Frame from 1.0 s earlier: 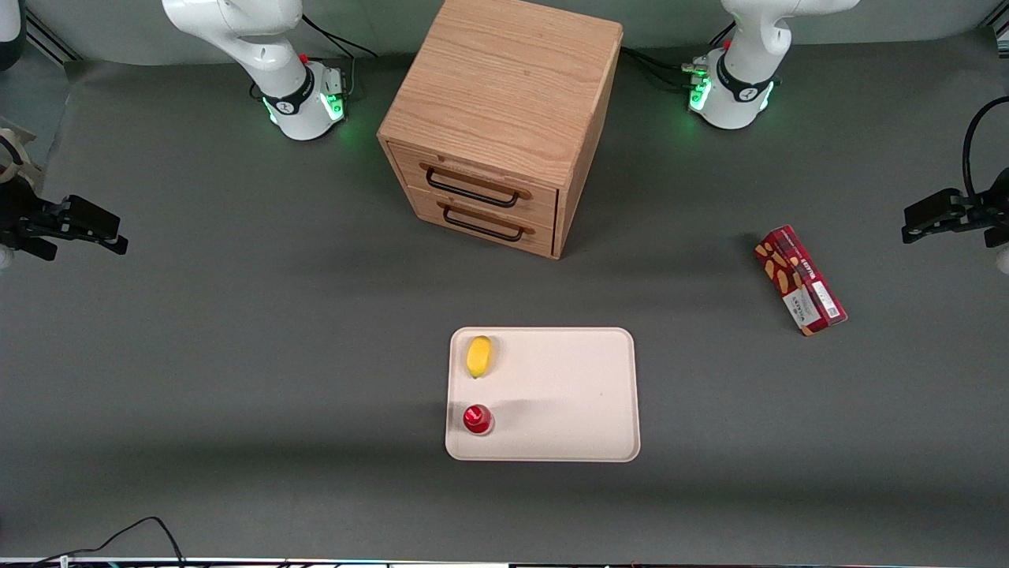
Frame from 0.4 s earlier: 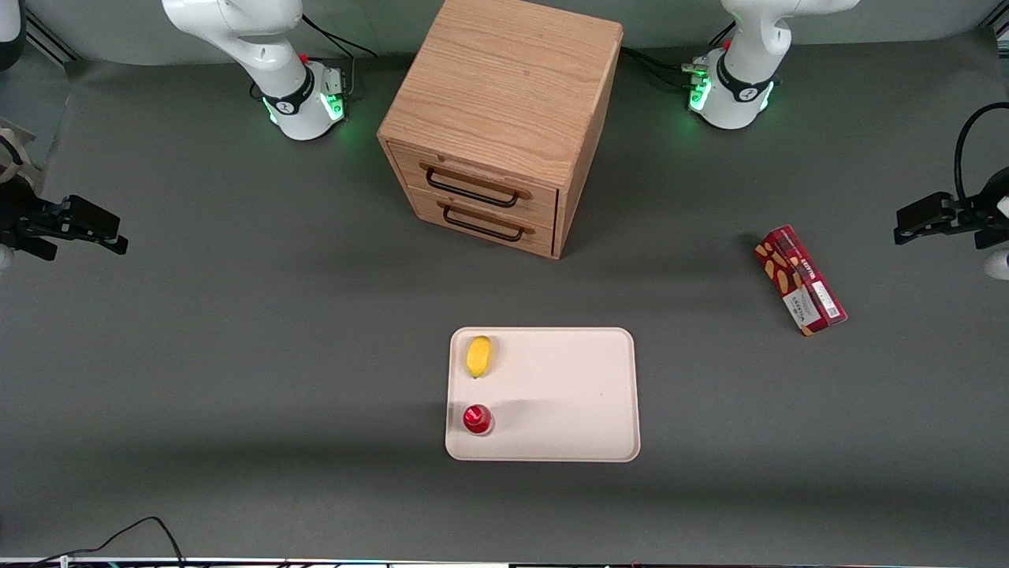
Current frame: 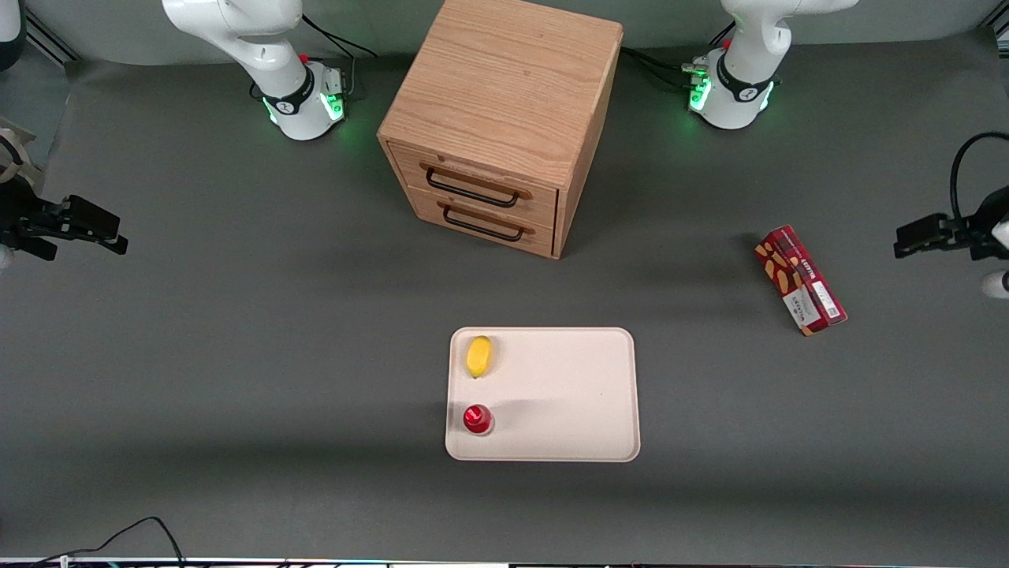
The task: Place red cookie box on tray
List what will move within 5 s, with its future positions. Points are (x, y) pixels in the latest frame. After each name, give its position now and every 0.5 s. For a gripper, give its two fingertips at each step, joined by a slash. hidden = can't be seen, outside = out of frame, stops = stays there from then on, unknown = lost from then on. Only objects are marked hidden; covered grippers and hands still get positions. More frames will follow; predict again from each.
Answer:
red cookie box: (801, 281) (801, 281) (801, 281) (801, 281) (800, 281) (825, 269) (856, 251) (863, 219) (761, 210) (681, 274) (606, 335)
gripper: (898, 253)/(969, 254) (868, 272)/(924, 266) (817, 285)/(863, 276) (797, 292)/(839, 282) (795, 293)/(816, 288) (805, 294)/(817, 291) (870, 262)/(885, 260) (866, 234)/(883, 235) (749, 219)/(765, 217) (641, 278)/(655, 274) (603, 353)/(616, 350)

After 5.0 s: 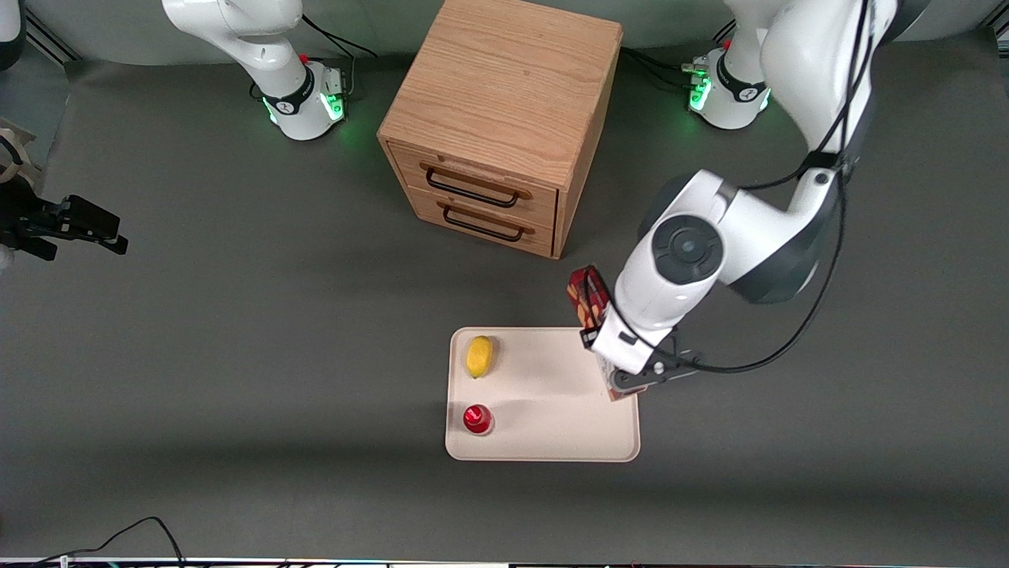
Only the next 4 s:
red cookie box: (607, 333) (596, 363) (597, 379) stops
gripper: (605, 349)/(618, 346) (594, 376)/(606, 374) (598, 392)/(609, 389) (597, 393)/(607, 390) (589, 395)/(630, 384) (599, 380)/(643, 367) (601, 352)/(648, 336) (638, 309)/(696, 303) (749, 268)/(816, 269)

